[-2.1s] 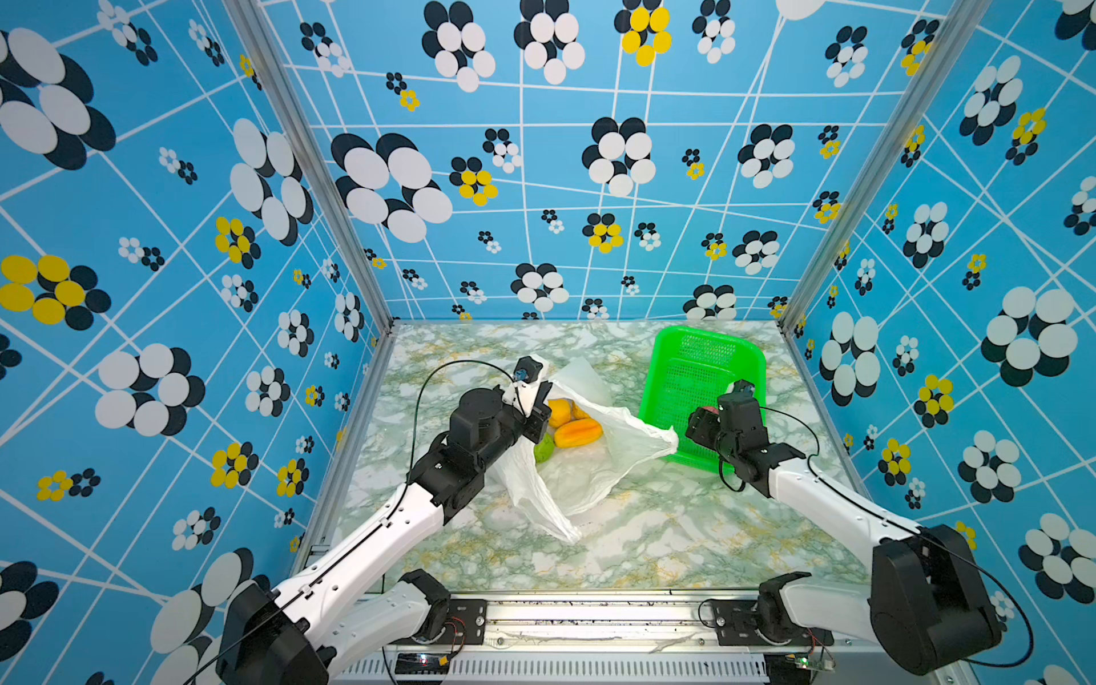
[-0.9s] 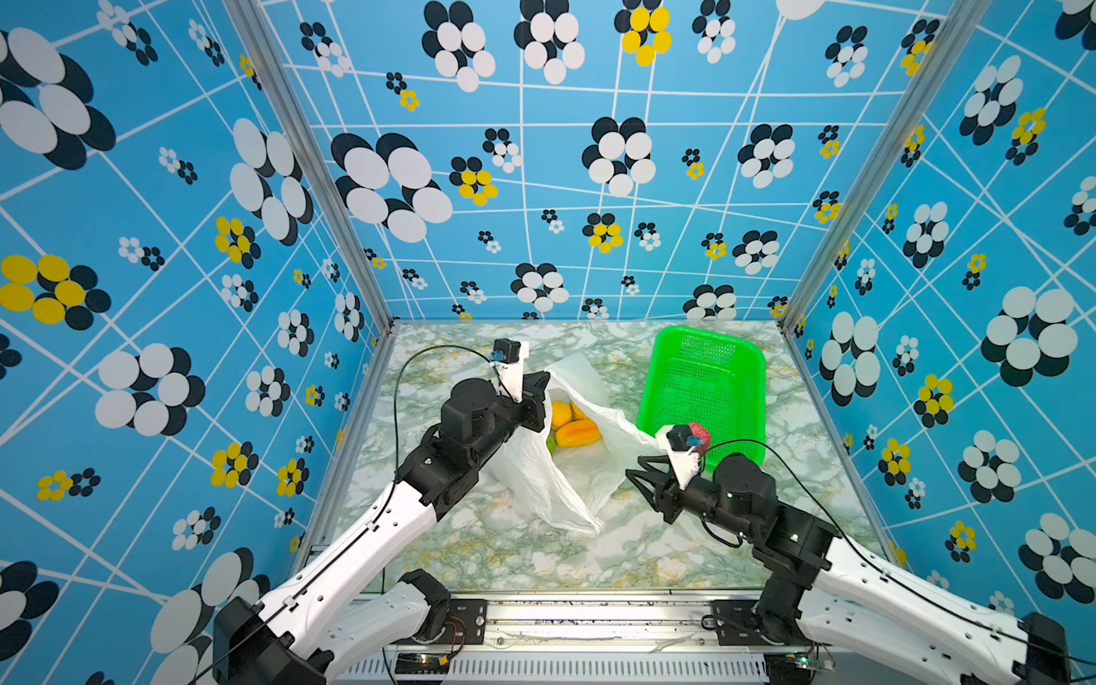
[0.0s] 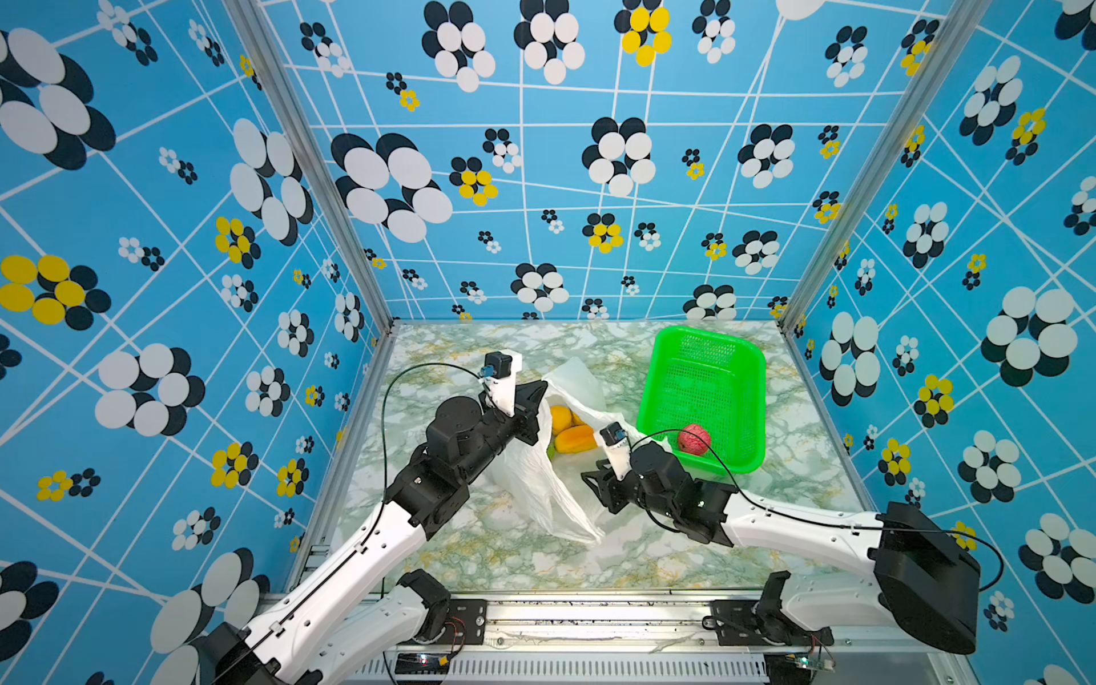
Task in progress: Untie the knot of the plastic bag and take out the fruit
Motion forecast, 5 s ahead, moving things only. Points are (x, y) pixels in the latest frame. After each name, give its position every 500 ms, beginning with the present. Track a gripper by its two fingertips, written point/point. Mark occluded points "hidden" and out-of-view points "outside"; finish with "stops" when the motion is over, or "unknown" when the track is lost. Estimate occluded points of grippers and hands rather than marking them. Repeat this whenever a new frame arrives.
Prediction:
green apple: hidden hidden hidden (543, 432) (553, 423) (553, 421) (556, 419) stops
robot's left gripper: (546, 383)/(547, 383) (548, 382)/(549, 382) (550, 383)/(550, 383) (544, 388)/(544, 388) (541, 387)/(541, 387) (541, 387)/(541, 387) (533, 385)/(533, 385) (523, 384)/(524, 384) stops
robot's right gripper: (582, 476)/(596, 466) (597, 477)/(613, 462) (556, 485)/(573, 471) (490, 477)/(525, 454) (503, 455)/(539, 438) (504, 453)/(541, 439) (521, 445)/(540, 439) (536, 459)/(566, 449) (507, 442)/(544, 430) (522, 441)/(553, 433) (534, 441)/(549, 437)

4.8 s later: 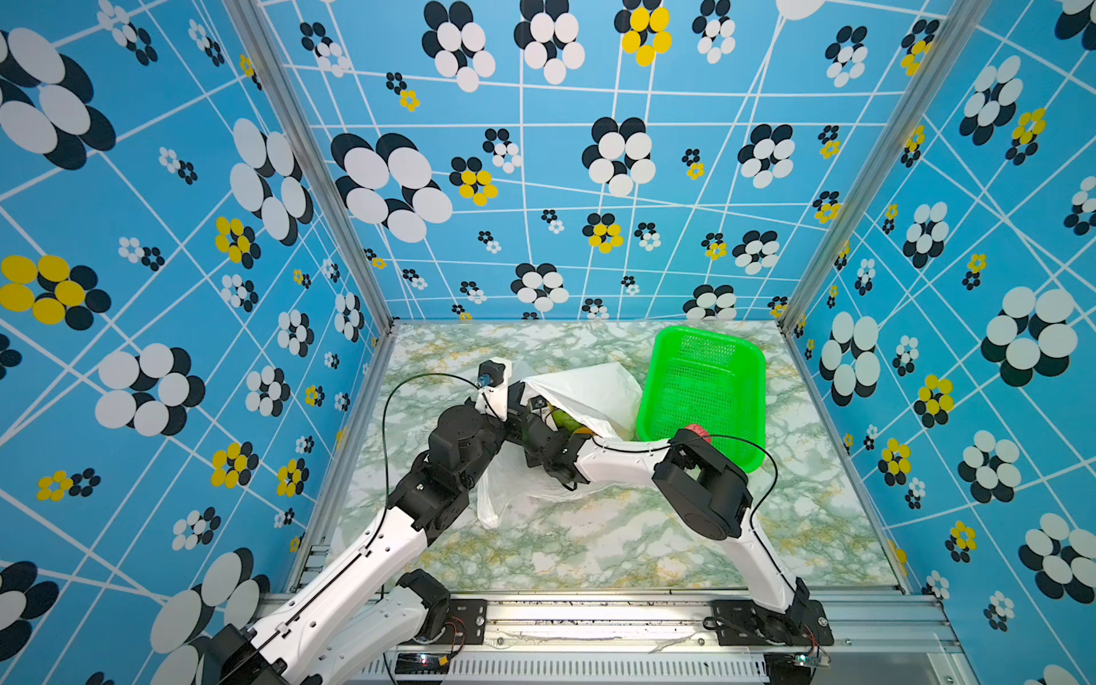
long yellow mango: hidden hidden (575, 425) (666, 398) (716, 403) (716, 422) (718, 428) hidden hidden (716, 433) (716, 433)
robot's left gripper: (523, 383)/(523, 384) (525, 383)/(526, 383) (526, 383)/(526, 383) (526, 383)/(526, 383) (525, 382)/(525, 382) (524, 383)/(525, 383) (525, 383)/(525, 383) (523, 378)/(524, 378) (507, 371)/(507, 371) (508, 375)/(509, 375) (497, 378)/(497, 378)
robot's right gripper: (531, 439)/(551, 434) (525, 458)/(539, 450) (558, 459)/(569, 449) (662, 408)/(676, 404) (709, 418)/(720, 422) (707, 428)/(723, 435) (708, 426)/(732, 436) (687, 416)/(706, 416) (586, 493)/(594, 475) (518, 497)/(526, 487) (541, 460)/(558, 449)

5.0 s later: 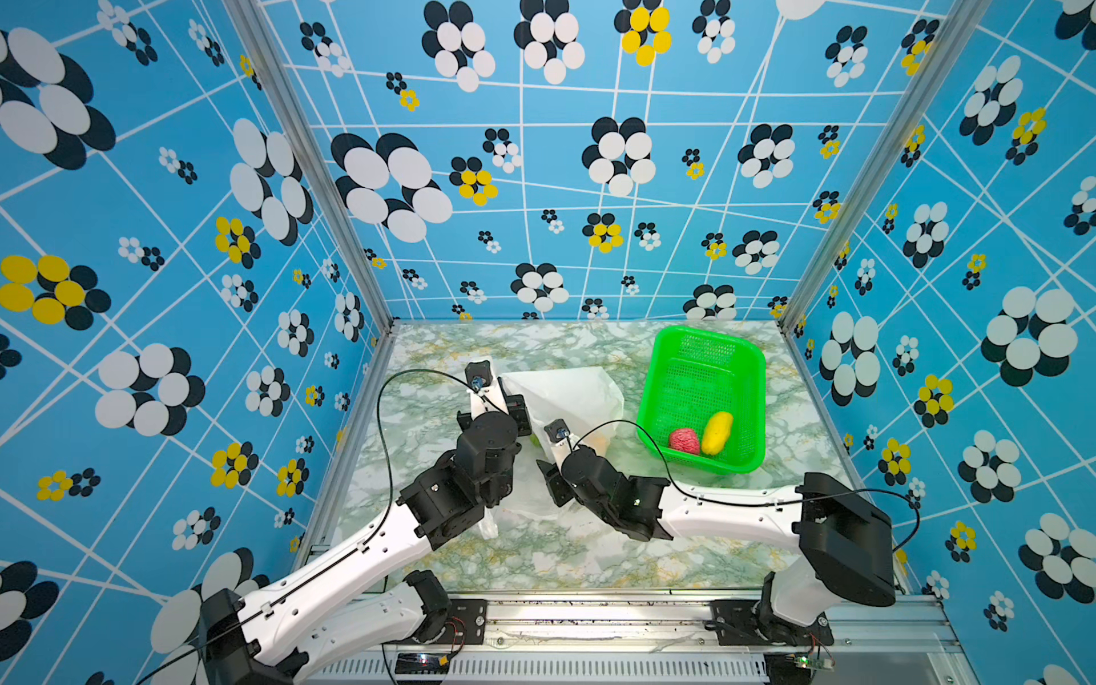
white plastic bag: (548, 435) (531, 438) (524, 441) (528, 444) (531, 445) (533, 443) stops
oblong orange fruit: (587, 447) (553, 450) (538, 452) hidden hidden hidden (546, 446) (570, 430) (654, 404) (712, 394) (704, 400)
robot's left gripper: (499, 378)/(499, 378) (470, 383)/(470, 383) (515, 375)/(515, 375) (510, 376)/(510, 376) stops
robot's right gripper: (539, 462)/(556, 450) (571, 429)/(591, 421) (544, 473)/(562, 459) (538, 449)/(569, 445) (521, 448)/(554, 449) (524, 449)/(545, 449) (538, 448)/(552, 447) (561, 436)/(574, 429) (642, 406)/(658, 401) (706, 393)/(720, 400) (700, 389)/(712, 396)

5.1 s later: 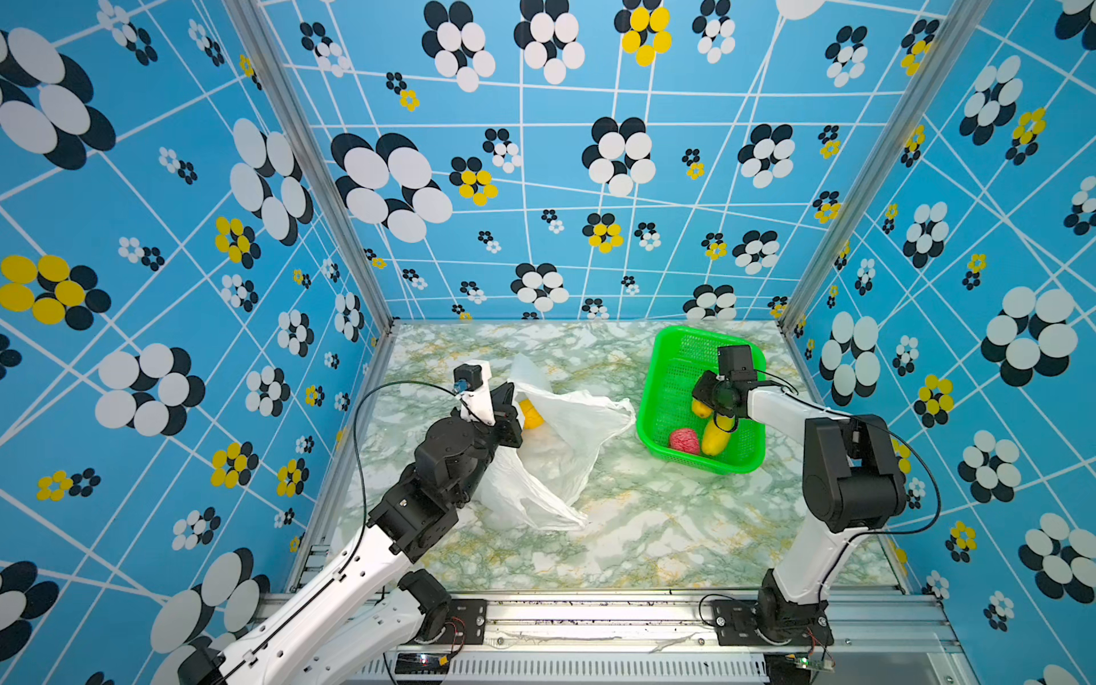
round yellow fruit: (529, 414) hidden hidden hidden hidden hidden hidden hidden (563, 394) (593, 406) (668, 393)
robot's left gripper: (512, 384)/(512, 384) (535, 400)/(535, 400) (534, 408)/(535, 408) (533, 410)/(533, 410) (530, 408)/(531, 408) (536, 410)/(536, 410) (539, 412)/(539, 412) (543, 415)/(543, 415) (531, 410)/(531, 410) stops
robot's right gripper: (697, 388)/(710, 397) (711, 357)/(736, 377) (614, 409)/(629, 405) (543, 465)/(559, 456) (530, 444)/(556, 439) (521, 426)/(552, 425) (506, 413)/(538, 414) (508, 399)/(530, 402) (524, 399)/(545, 401) (577, 425)/(599, 426) (627, 399)/(651, 399)

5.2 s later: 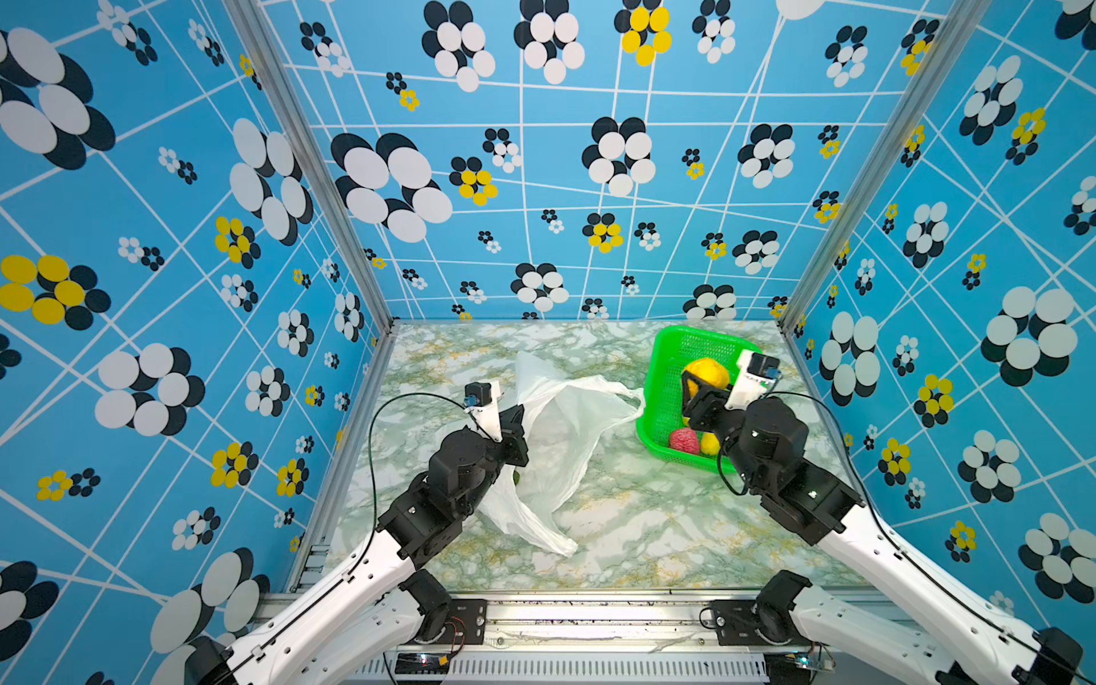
round yellow fruit: (704, 378) (729, 387) (718, 403) stops
robot's right gripper: (685, 375)/(710, 380) (719, 377)/(743, 389) (712, 396)/(733, 409) (709, 398)/(728, 412) (711, 400)/(737, 420) (700, 380)/(727, 389) (630, 405)/(651, 389) (568, 482)/(577, 454) (547, 477)/(557, 456) (504, 473)/(520, 448) (483, 469)/(501, 447)

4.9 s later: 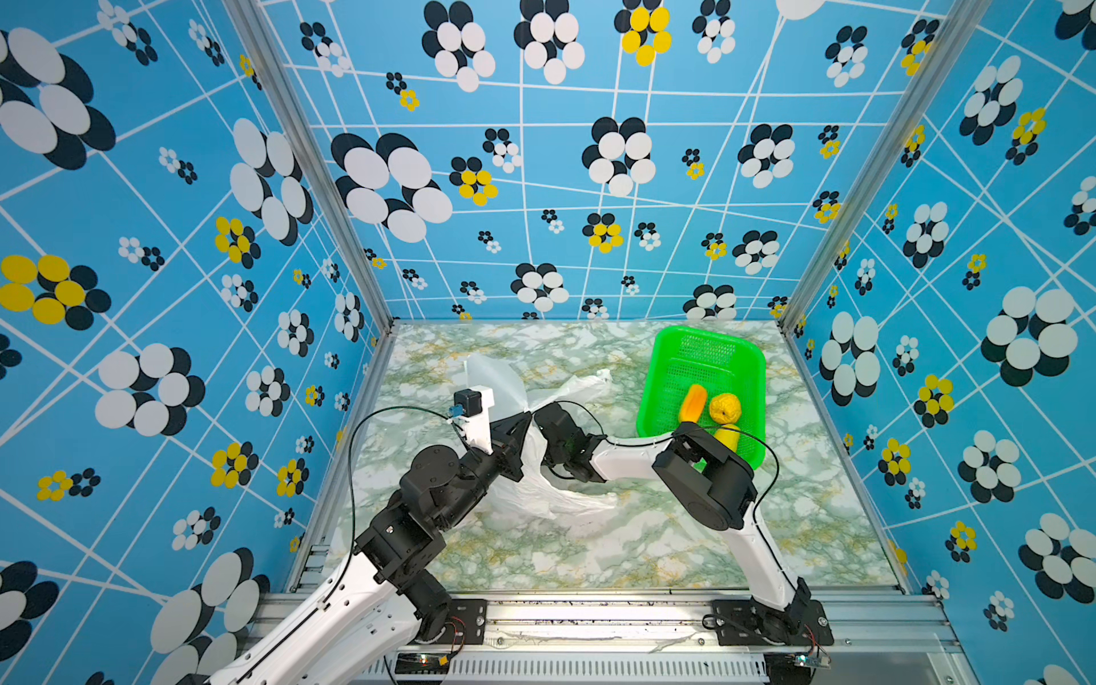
white plastic bag: (531, 442) (531, 442) (533, 444) (533, 442) (534, 442) (537, 445) (552, 451) stops
robot's right gripper: (483, 469)/(500, 447) (503, 467)/(517, 452) (550, 432)/(557, 427) (571, 419)/(589, 410) (567, 411)/(596, 404) (571, 412)/(571, 412) (611, 427)/(612, 427) (594, 441)/(620, 433) (628, 425)/(653, 418) (565, 452)/(580, 442) (531, 458)/(561, 441)

